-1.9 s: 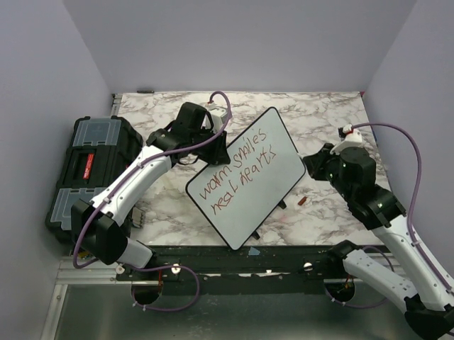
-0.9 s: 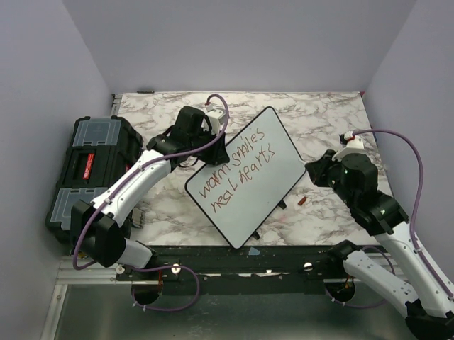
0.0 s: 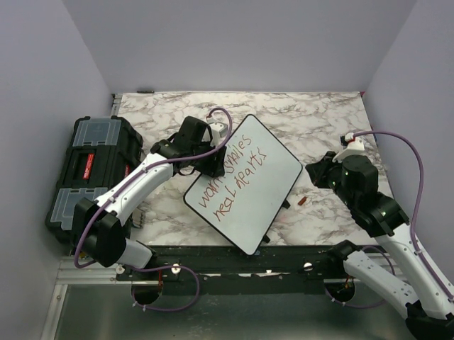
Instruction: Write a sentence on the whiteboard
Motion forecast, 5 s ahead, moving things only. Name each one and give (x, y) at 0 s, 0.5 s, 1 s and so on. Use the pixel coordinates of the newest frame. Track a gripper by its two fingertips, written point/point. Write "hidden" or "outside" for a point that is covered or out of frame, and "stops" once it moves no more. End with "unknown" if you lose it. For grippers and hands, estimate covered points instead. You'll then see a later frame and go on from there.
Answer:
white marker pen: (315, 170) (315, 170) (316, 171) (317, 171) (319, 166) hidden hidden (375, 120) (382, 125) (384, 126) (386, 127)
robot's left gripper: (214, 168)/(224, 173) (213, 168)/(226, 174) (205, 159)/(222, 167) (197, 144)/(217, 154) (188, 124)/(213, 137) (220, 143)/(240, 162) (258, 172)/(271, 193) (288, 176)/(302, 195) (296, 187)/(307, 200) (297, 194)/(305, 203) (299, 197)/(305, 204)
robot's right gripper: (309, 165)/(311, 165) (309, 166)/(311, 166) (310, 166)/(311, 166) (311, 167)/(313, 167) (313, 160)/(315, 161) (312, 156)/(314, 157) (325, 123)/(327, 124) (370, 110)/(371, 111) (377, 114)/(378, 115) (379, 116)/(381, 117) (381, 117)/(383, 117)

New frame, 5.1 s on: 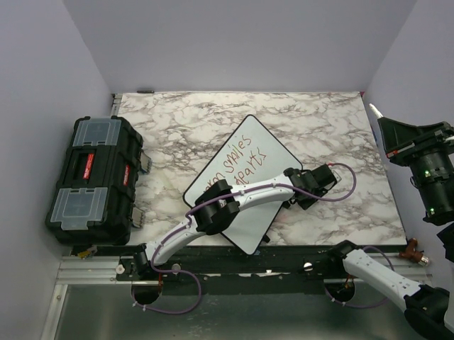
red marker cap: hidden hidden hidden hidden hidden (230, 163) (234, 169) (237, 172) stops
white marker pen: (387, 127) (385, 128) (382, 127) (363, 126) (321, 130) (290, 140) (276, 151) (264, 161) (264, 164) stops
robot's left gripper: (300, 198)/(304, 204) (301, 202)/(302, 203) (307, 192)/(308, 192) (288, 180)/(289, 181) (246, 163)/(247, 164) (229, 165)/(230, 166) (233, 172)/(233, 173) (236, 172)/(236, 173) stops
robot's right gripper: (382, 117)/(383, 118) (381, 118)/(383, 119) (377, 117)/(378, 117) (358, 114)/(359, 115) (311, 123)/(312, 123) (281, 139)/(282, 138) (266, 153)/(266, 152) (258, 161)/(259, 161) (258, 163)/(259, 163) (258, 165)/(259, 164) (257, 167)/(258, 167)

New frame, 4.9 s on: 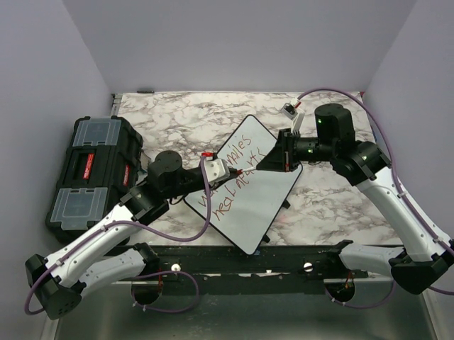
red marker cap: (239, 172) (240, 171) (240, 174) (237, 177) (235, 180) (234, 183) hidden hidden (248, 185) (274, 163) (297, 153)
white marker pen: (264, 166) (264, 166) (261, 167) (256, 170) (252, 172) (249, 176) (246, 184) (253, 183) (261, 182) (286, 165) (309, 157)
robot's left gripper: (237, 172)/(238, 173) (237, 170)/(237, 171) (237, 172)/(238, 173) (236, 175)/(236, 176) (233, 180)/(233, 181) (233, 184)/(233, 185) (233, 195)/(233, 195) (234, 195)/(235, 196) (232, 168)/(236, 189) (211, 154)/(228, 182) (189, 157)/(214, 173)
robot's right gripper: (257, 167)/(258, 166) (257, 167)/(258, 166) (253, 168)/(254, 168) (248, 171)/(249, 171) (242, 176)/(243, 175) (239, 180)/(240, 179) (237, 190)/(238, 189) (239, 190)/(240, 189) (251, 184)/(253, 183) (278, 164)/(280, 163) (312, 148)/(313, 148)

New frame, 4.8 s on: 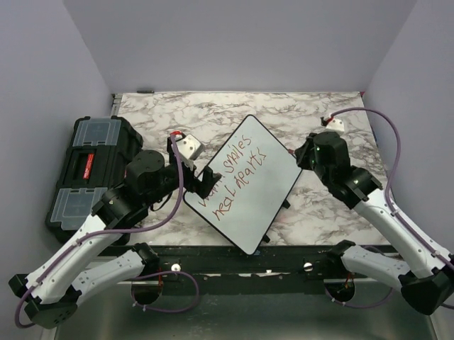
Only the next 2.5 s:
red marker cap: (291, 152) (305, 154) (310, 168) (306, 175) stops
white marker pen: (302, 156) (318, 158) (323, 170) (314, 184) (311, 188) (311, 188)
robot's left gripper: (198, 154)/(220, 174) (180, 163)/(206, 177) (173, 176)/(198, 189) (172, 177)/(197, 190) (173, 177)/(198, 190) (175, 169)/(201, 181)
robot's right gripper: (298, 151)/(300, 151) (319, 152)/(320, 153) (318, 168)/(319, 169) (315, 170)/(326, 182) (319, 166)/(335, 183) (321, 146)/(338, 161)

